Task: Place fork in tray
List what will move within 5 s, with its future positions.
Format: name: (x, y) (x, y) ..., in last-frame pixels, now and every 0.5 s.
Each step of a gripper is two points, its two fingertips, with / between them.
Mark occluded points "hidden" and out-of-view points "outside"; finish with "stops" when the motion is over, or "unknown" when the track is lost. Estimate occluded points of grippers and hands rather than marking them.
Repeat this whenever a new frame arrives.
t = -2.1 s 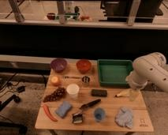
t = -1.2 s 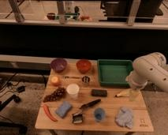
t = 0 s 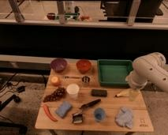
robot's right gripper: (131, 99)/(126, 79) (119, 94)/(115, 76) (103, 86)/(99, 71) (91, 82)/(85, 67) (89, 81)/(83, 67) (88, 80)/(82, 66) (77, 78)/(71, 64) (73, 78)/(67, 65) (72, 79)/(66, 67) (72, 79)/(67, 67) (67, 81)/(62, 69)

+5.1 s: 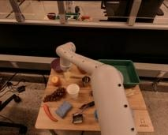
robot's right gripper: (67, 81)/(61, 69) (69, 81)/(66, 69) (70, 81)/(67, 69) (70, 81)/(67, 69) (70, 81)/(68, 69) (70, 82)/(68, 70) (71, 83)/(69, 71) (72, 83)/(70, 71) (72, 84)/(71, 72) stops

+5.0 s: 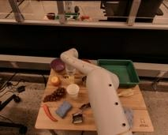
metal fork: (72, 77) (72, 77) (72, 78) (72, 78) (71, 78) (71, 78) (74, 75) (78, 72) (85, 68) (95, 65) (99, 65)
robot's right gripper: (71, 84)/(70, 73) (72, 84)/(71, 74) (72, 83)/(71, 74) (72, 82)/(71, 75) (71, 80)/(70, 77) (69, 78)/(68, 76) (72, 76)/(71, 74) (78, 73)/(78, 70) (83, 69)/(83, 66) (95, 66)/(95, 63) (99, 65)/(99, 63)

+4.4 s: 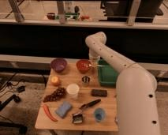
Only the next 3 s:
metal fork: (94, 65) (98, 65) (102, 64) (109, 65) (118, 67) (120, 67) (122, 66)
robot's right gripper: (93, 66)/(92, 64) (99, 65)/(99, 63) (99, 65)/(99, 63) (107, 65)/(107, 62) (116, 67)/(117, 65) (118, 67)/(119, 65) (119, 67)/(120, 64)

